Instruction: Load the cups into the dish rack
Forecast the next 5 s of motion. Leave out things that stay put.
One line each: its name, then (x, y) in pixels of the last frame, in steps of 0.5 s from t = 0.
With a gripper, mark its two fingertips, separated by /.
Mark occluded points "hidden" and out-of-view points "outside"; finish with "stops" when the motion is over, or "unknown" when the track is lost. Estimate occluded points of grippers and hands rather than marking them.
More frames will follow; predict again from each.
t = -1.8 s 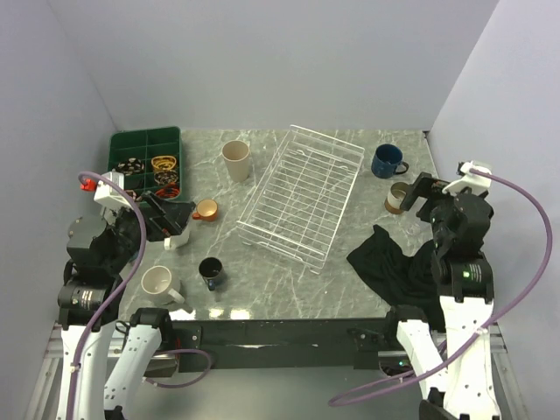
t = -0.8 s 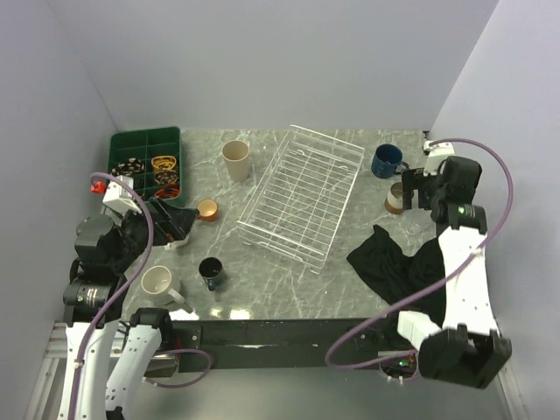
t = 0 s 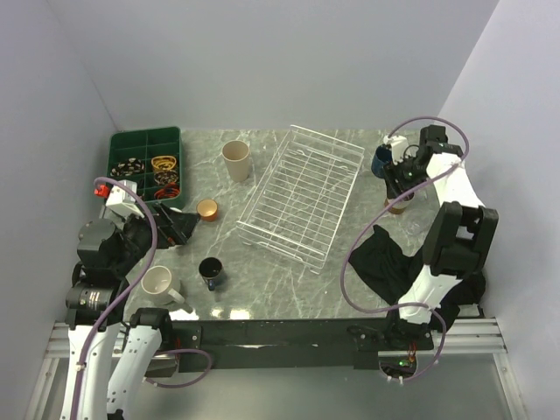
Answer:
small cream cup with brown band: (397, 198) (399, 199) (395, 182) (381, 171) (331, 181) (324, 190) (320, 184) (322, 174) (314, 167) (302, 159) (296, 133)
robot's left gripper: (174, 217)/(198, 214) (175, 217)/(199, 215) (182, 217)/(203, 214) (210, 204)/(214, 201) (258, 195)/(258, 180) (300, 195)/(301, 174) (308, 192)/(304, 167) (313, 186)/(309, 159) (315, 183)/(313, 163) (295, 168)/(293, 152) (272, 136)/(288, 126)
robot's right gripper: (388, 198)/(403, 189) (389, 198)/(397, 193) (392, 197)/(392, 197) (385, 174)/(385, 174) (338, 185)/(338, 185) (336, 194)/(336, 194) (328, 189)/(328, 189) (328, 179)/(328, 179) (330, 181)/(330, 181) (329, 201)/(341, 176) (350, 218)/(369, 195)

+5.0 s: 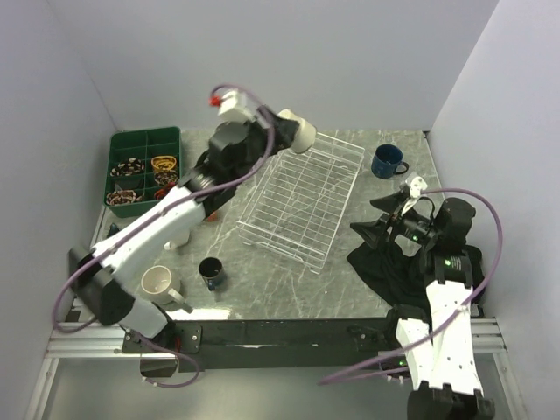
small cream cup with brown band: (296, 131) hidden hidden hidden hidden hidden (300, 150) stops
robot's left gripper: (277, 131)/(296, 124) (293, 140)/(312, 146) (291, 136)/(310, 143) (292, 135)/(311, 141) (290, 140)/(308, 146) (286, 140)/(310, 148) (272, 114)/(301, 121) (226, 162)/(256, 169) (195, 187)/(226, 193) (192, 190)/(224, 196) (192, 191)/(224, 196)
robot's right gripper: (351, 222)/(370, 201) (356, 226)/(375, 206) (357, 228)/(375, 209) (358, 227)/(376, 208) (360, 226)/(378, 208) (361, 226)/(380, 208) (369, 223)/(390, 206) (387, 193)/(413, 186) (379, 166)/(406, 160) (376, 161)/(396, 155) (375, 156)/(389, 152)

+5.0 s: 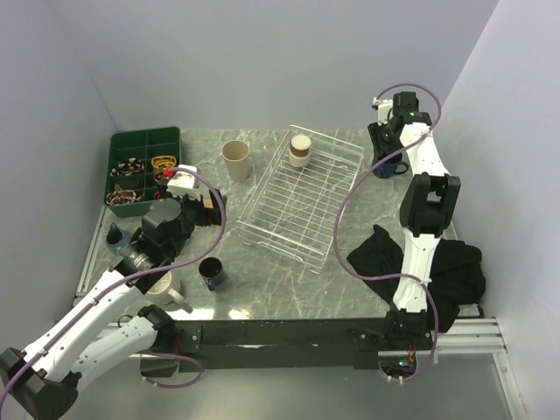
large dark blue mug: (388, 162) (388, 162) (384, 161) (381, 161) (374, 161) (362, 166) (357, 168) (358, 168) (356, 166) (349, 163) (323, 157)
robot's left gripper: (192, 191)/(224, 196) (192, 191)/(224, 197) (194, 190)/(225, 196) (227, 192)/(246, 204) (281, 191)/(287, 201) (323, 192)/(329, 190) (343, 186)/(348, 193) (358, 188)/(362, 191) (363, 191)/(364, 192) (353, 191)/(354, 192) (323, 188)/(323, 188)
robot's right gripper: (375, 157)/(388, 152) (376, 164)/(379, 163) (381, 179)/(381, 179) (388, 161)/(388, 161) (377, 148)/(377, 148) (369, 149)/(369, 149) (366, 154)/(366, 154) (368, 154)/(368, 155) (370, 154)/(369, 155) (369, 155)/(361, 169) (365, 168)/(363, 175)

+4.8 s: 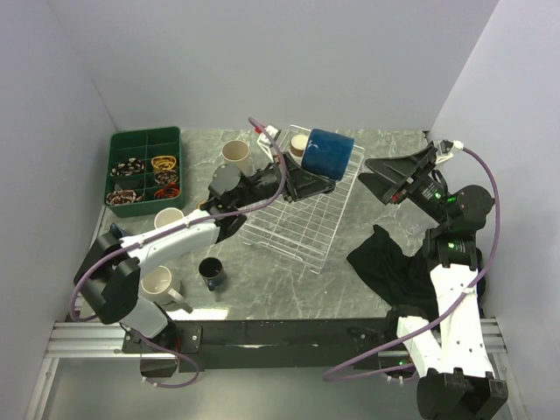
small cream cup with brown band: (300, 150) (300, 150) (300, 150) (302, 150) (302, 150) (306, 150) (310, 151) stops
large dark blue mug: (327, 156) (313, 159) (299, 162) (293, 165) stops
robot's left gripper: (333, 183)/(333, 184) (301, 190)/(303, 190) (289, 184)/(292, 184) (282, 187)/(285, 188) (282, 184)/(284, 184) (282, 182)/(284, 183) (279, 175)/(296, 179) (286, 170)/(304, 174) (270, 155)/(296, 159) (215, 149)/(239, 142) (214, 161)/(235, 151)
robot's right gripper: (367, 159)/(360, 173) (352, 209)/(367, 192) (361, 219)/(380, 206) (366, 217)/(388, 203) (368, 216)/(390, 203) stops

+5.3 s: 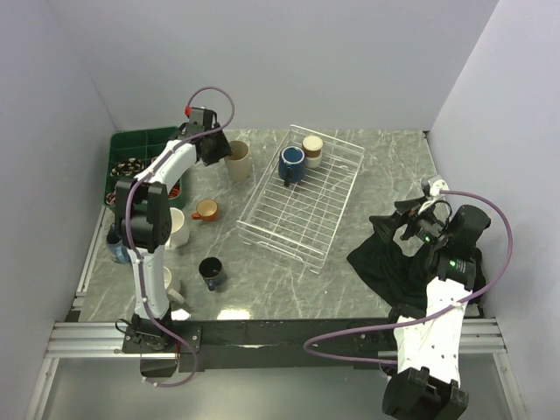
tall beige tumbler: (236, 161) (236, 157) (230, 147) (248, 168) (262, 170) (277, 169) (282, 167) (292, 165) (306, 160) (325, 150) (334, 153)
robot's left gripper: (219, 160)/(230, 154) (221, 164)/(221, 164) (215, 146)/(215, 146) (234, 170)/(234, 170) (253, 171)/(253, 171) (269, 172)/(269, 172) (271, 172)/(271, 172) (280, 171)/(280, 171) (288, 182)/(286, 171) (236, 193)/(250, 185) (189, 212)/(212, 207)
robot's right gripper: (371, 216)/(394, 203) (371, 217)/(394, 204) (361, 223)/(379, 200) (321, 200)/(332, 181) (302, 175)/(306, 174) (294, 172)/(297, 173) (292, 162)/(298, 166) (298, 157)/(302, 164) (318, 154)/(321, 158) (331, 147)/(345, 142) (334, 153)/(352, 143)

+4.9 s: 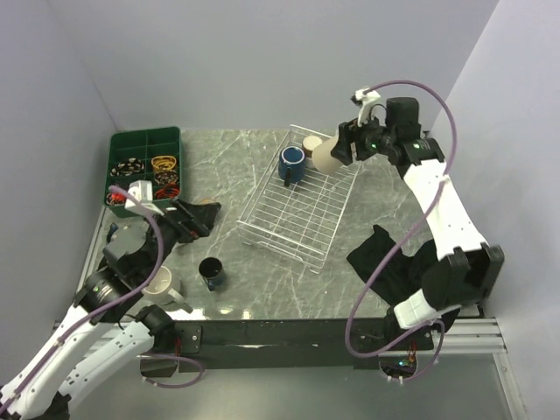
white mug: hidden (172, 228) (172, 228) (172, 228) (172, 228) (172, 228) (172, 228) (172, 228) (171, 228) (167, 218) (206, 193)
robot's left gripper: (195, 208)/(218, 203) (189, 227)/(211, 221) (186, 230)/(208, 224) (189, 232)/(211, 225) (193, 233)/(217, 224) (178, 219)/(204, 205) (172, 218)/(199, 203) (173, 223)/(192, 216) (179, 221)/(181, 221) (174, 213)/(176, 212) (192, 181)/(193, 180)
robot's right gripper: (332, 152)/(351, 143) (335, 155)/(353, 145) (333, 159)/(350, 149) (331, 158)/(353, 146) (335, 150)/(359, 137) (351, 171)/(378, 156) (347, 221)/(365, 205) (348, 220)/(364, 203) (349, 220)/(366, 203) (350, 219)/(366, 203) (351, 216)/(365, 195)

